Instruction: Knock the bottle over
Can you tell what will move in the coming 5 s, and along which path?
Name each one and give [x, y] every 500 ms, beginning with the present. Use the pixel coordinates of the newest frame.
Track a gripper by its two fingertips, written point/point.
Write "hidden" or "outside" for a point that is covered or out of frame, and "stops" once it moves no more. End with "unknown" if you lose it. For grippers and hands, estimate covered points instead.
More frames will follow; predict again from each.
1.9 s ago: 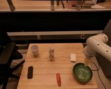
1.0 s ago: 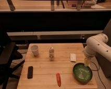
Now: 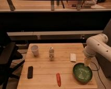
robot's right gripper: [86, 64]/[83, 51] [82, 60]/[79, 49] [81, 59]/[77, 47] [76, 58]/[72, 46] [73, 57]/[68, 46] [71, 57]/[66, 46] [70, 57]/[65, 46] [70, 56]/[64, 46] [69, 56]/[63, 46] [68, 56]/[62, 46] [68, 55]/[62, 46]

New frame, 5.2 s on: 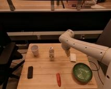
clear plastic bottle: [52, 54] [52, 54] [52, 54] [52, 54] [52, 54] [52, 54] [52, 54] [51, 54] [50, 54] [45, 56] [41, 61]
robot's right gripper: [68, 55]/[62, 46] [67, 55]/[61, 46] [67, 54]/[60, 45] [66, 53]/[60, 46] [65, 52]/[60, 47] [62, 50]/[62, 49] [60, 50]/[59, 50] [56, 51]/[56, 50] [53, 51]/[53, 51] [51, 51]/[51, 51] [50, 51]/[50, 51]

